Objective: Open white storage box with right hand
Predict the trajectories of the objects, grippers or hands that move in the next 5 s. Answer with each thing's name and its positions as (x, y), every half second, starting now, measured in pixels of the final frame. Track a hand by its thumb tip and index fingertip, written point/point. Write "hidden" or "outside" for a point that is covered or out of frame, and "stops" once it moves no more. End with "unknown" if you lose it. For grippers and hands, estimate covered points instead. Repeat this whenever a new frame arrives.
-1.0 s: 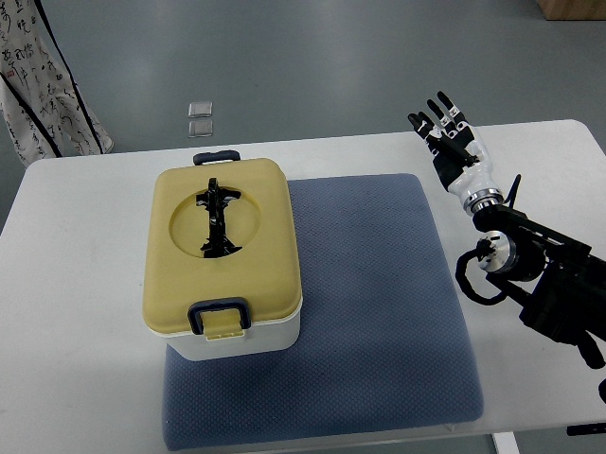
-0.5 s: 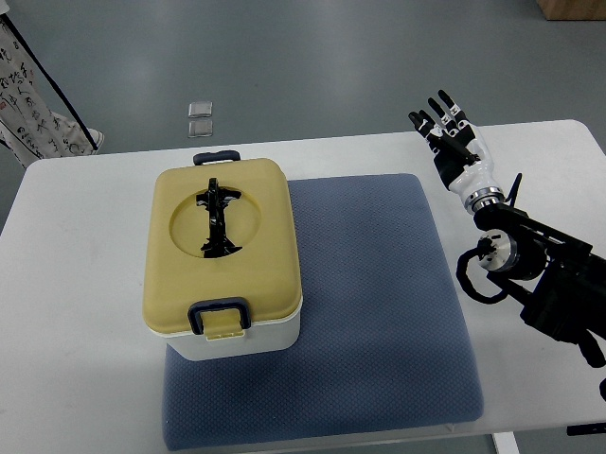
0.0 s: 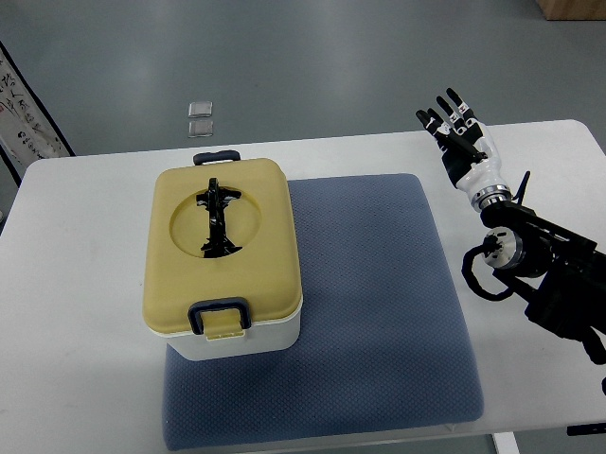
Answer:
yellow box lid with black handle: (222, 244) (222, 244) (222, 244) (222, 244) (222, 244) (222, 244) (222, 244) (222, 245) (223, 233) (237, 196) (319, 147)
white and black robot hand: (419, 113)/(449, 90) (420, 110)/(449, 76) (386, 93)/(399, 29) (322, 139)/(275, 63) (274, 192)/(185, 161) (262, 224)/(180, 228) (242, 220)/(193, 228) (231, 217)/(205, 228) (231, 202)/(208, 213) (246, 162)/(218, 172) (343, 112)/(317, 118)

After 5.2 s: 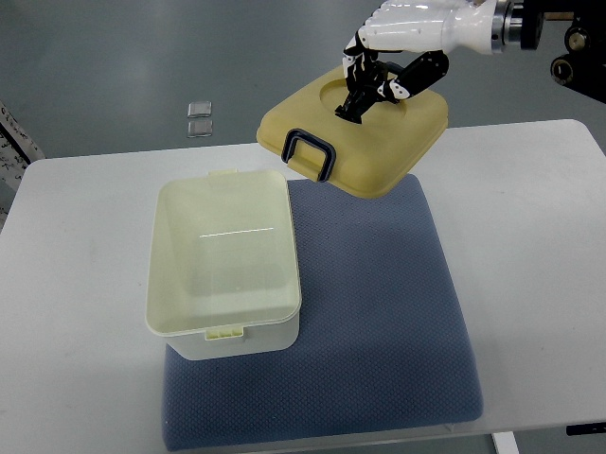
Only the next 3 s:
yellow box lid with black handle: (353, 127) (365, 169) (376, 210) (378, 234) (376, 238) stops
white and black robot hand: (383, 92)/(358, 96) (391, 140)/(367, 142) (399, 189)/(377, 189) (400, 214)/(368, 206) (392, 207)/(344, 164) (405, 130)/(395, 75) (430, 86)/(452, 50)

